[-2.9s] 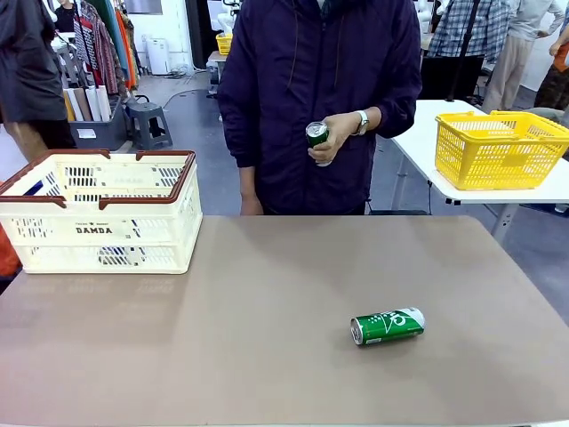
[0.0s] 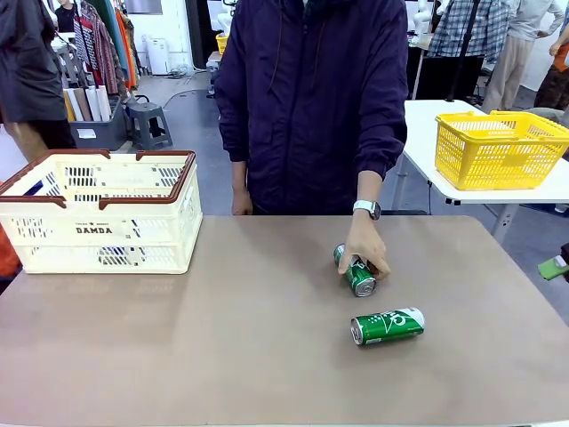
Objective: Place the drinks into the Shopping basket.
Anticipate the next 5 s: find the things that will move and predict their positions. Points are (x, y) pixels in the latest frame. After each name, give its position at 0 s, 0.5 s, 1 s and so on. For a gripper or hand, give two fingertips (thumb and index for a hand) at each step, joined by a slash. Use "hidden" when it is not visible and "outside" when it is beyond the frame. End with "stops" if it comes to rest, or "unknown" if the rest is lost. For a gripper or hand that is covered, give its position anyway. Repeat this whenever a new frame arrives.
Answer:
hand on the left: (250, 215)/(244, 222) (243, 219)/(237, 228) (238, 222)/(231, 233) (235, 222)/(228, 233) (229, 222)/(223, 233) (238, 222)/(232, 233) (261, 222)/(254, 233) (284, 222)/(277, 232) (276, 219)/(270, 229) (270, 220)/(263, 230) (266, 223)/(259, 233)
hand on the right: (340, 272)/(380, 278) (342, 245)/(363, 253) (342, 222)/(348, 233) (336, 222)/(342, 233) (335, 223)/(341, 233) (341, 220)/(347, 231) (365, 224)/(371, 235) (388, 228)/(395, 239) (383, 232)/(390, 242) (369, 230)/(376, 240) (362, 226)/(369, 237)
robot's right gripper: outside/(559, 280) (500, 258)/(462, 256) (548, 255)/(506, 248) (547, 262)/(504, 256) (415, 295)/(387, 316) (421, 302)/(388, 322) (405, 298)/(390, 326) (397, 312)/(422, 348) (403, 318)/(427, 353) (403, 326)/(424, 361) (401, 340)/(421, 375)

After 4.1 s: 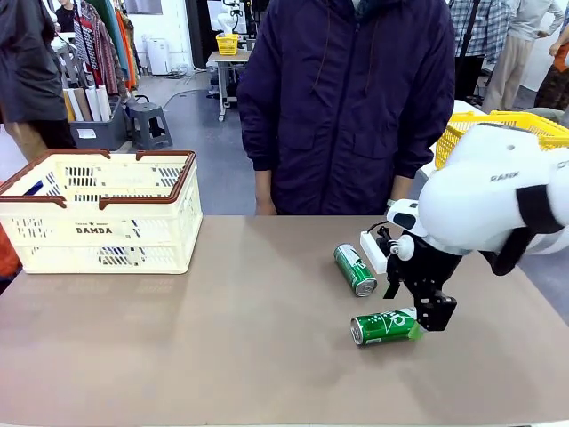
green and white soda can: (388, 326) (388, 326) (388, 326) (392, 326) (390, 318) (322, 316) (230, 319) (225, 323) stops
hand on the left: (275, 219)/(269, 229) (269, 221)/(262, 231) (266, 223)/(259, 233) (264, 223)/(257, 233) (263, 223)/(256, 233) outside outside outside outside outside (252, 221)/(244, 230)
hand on the right: (382, 232)/(389, 243) (368, 229)/(374, 240) (361, 225)/(367, 237) (360, 224)/(366, 236) (359, 224)/(366, 236) outside outside outside outside outside outside
robot's right gripper: (404, 320)/(428, 355) (404, 331)/(424, 366) (401, 342)/(419, 375) (405, 356)/(416, 375) (404, 349)/(409, 366) (340, 333)/(331, 345) (241, 357)/(228, 372) (241, 360)/(229, 375) (258, 366)/(238, 374) (252, 368)/(232, 373) (254, 363)/(225, 370)

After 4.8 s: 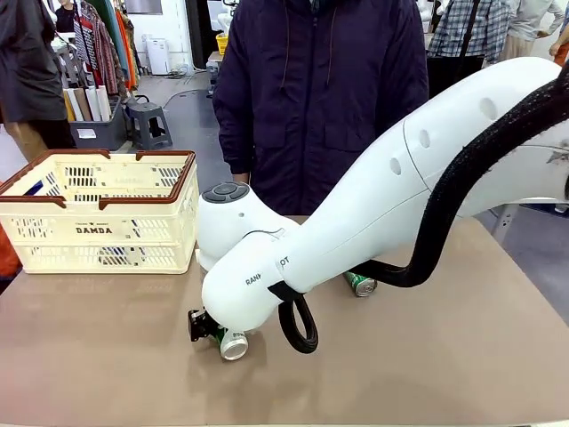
hand on the left: (252, 221)/(244, 230) outside outside (259, 223)/(252, 233) (265, 224)/(258, 234) (268, 224)/(261, 234) (276, 225)/(268, 235) (285, 225)/(278, 235) (292, 225)/(285, 234) stops
robot's right gripper: (251, 364)/(230, 369) (259, 358)/(218, 368) (261, 346)/(218, 356) (294, 314)/(249, 319) (308, 307)/(264, 308) (308, 307)/(264, 308) (321, 294)/(278, 286) (422, 252)/(394, 214) (520, 230)/(531, 173) stops

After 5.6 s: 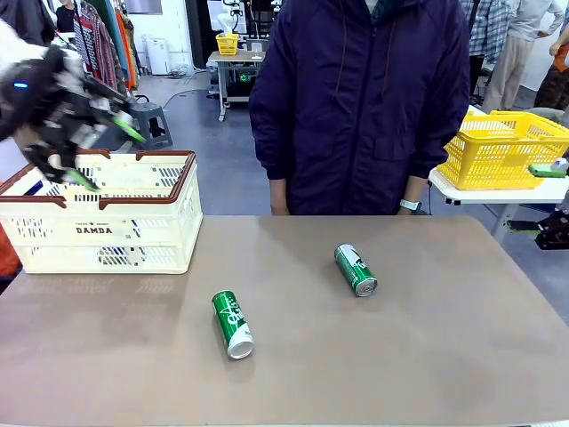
hand on the left: (289, 223)/(283, 233) (279, 222)/(272, 232) (266, 220)/(260, 230) (250, 220)/(244, 230) outside outside outside outside outside outside (261, 222)/(253, 232)
hand on the right: (393, 231)/(398, 242) (383, 232)/(388, 243) (368, 231)/(373, 242) (347, 230)/(352, 241) (338, 227)/(343, 238) (332, 224)/(337, 236) (324, 208)/(330, 218) (316, 102)/(322, 108) (324, 0)/(331, 0) (345, 0)/(353, 0) (367, 0)/(374, 0)
robot's left gripper: (129, 160)/(93, 207) (214, 227)/(163, 246) (220, 231)/(170, 246) (225, 238)/(176, 244) (253, 269)/(208, 280) (269, 331)/(220, 343) (271, 331)/(222, 342) (269, 339)/(223, 352) (255, 346)/(212, 352) (260, 346)/(218, 354) (254, 347)/(229, 352)

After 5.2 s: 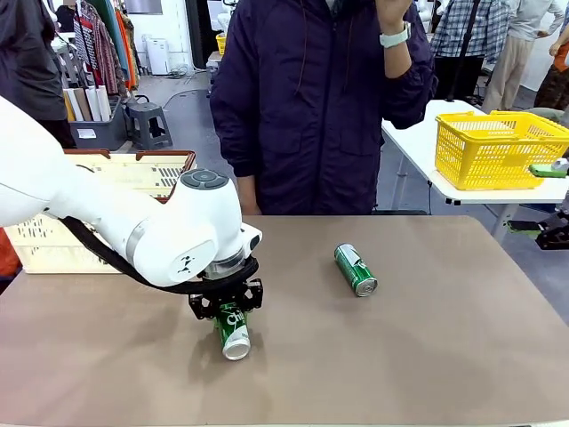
green and white soda can: (231, 326) (197, 290) (163, 255) (142, 232) (117, 198) (73, 155) (61, 162) (72, 177) hidden hidden hidden
hand on the right: (375, 0)/(382, 0) (370, 85)/(377, 89) (366, 170)/(372, 179) (365, 222)/(371, 233) stops
robot's left gripper: (254, 347)/(229, 352) (256, 334)/(231, 340) (194, 261)/(166, 262) (183, 255)/(155, 256) (154, 218)/(128, 219) (112, 191)/(93, 190) (101, 198)/(81, 196) (108, 209)/(90, 206) (116, 244)/(98, 241) (122, 255)/(102, 251) (126, 247)/(96, 241)

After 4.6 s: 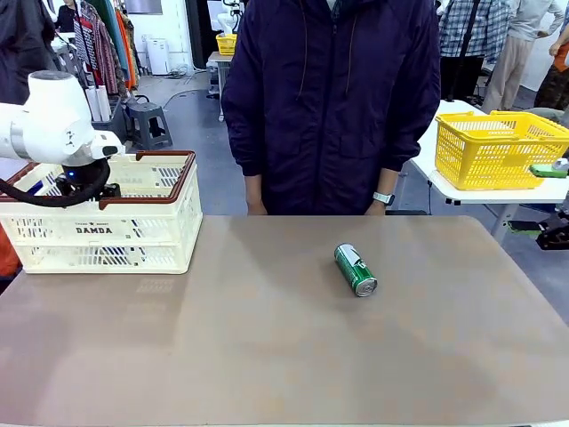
hand on the left: (268, 222)/(260, 231) (268, 222)/(260, 231) (269, 222)/(262, 232) (274, 222)/(267, 232) (279, 221)/(272, 231) (285, 221)/(278, 231) (282, 221)/(275, 230) (269, 221)/(261, 230) (249, 223)/(242, 233) (229, 225)/(222, 235) (233, 227)/(227, 237)
hand on the right: (365, 223)/(371, 234) (365, 223)/(371, 234) (367, 223)/(373, 234) (373, 225)/(379, 235) (380, 227)/(386, 237) (387, 228)/(393, 239) (385, 229)/(391, 240) (368, 228)/(374, 238) (352, 227)/(358, 238) (335, 227)/(341, 238) (340, 226)/(346, 237)
robot's left gripper: (123, 253)/(101, 249) (127, 246)/(97, 239) (138, 195)/(106, 198) (138, 178)/(108, 188) (138, 178)/(108, 188) (144, 170)/(118, 187) (53, 119)/(54, 169) outside outside stops

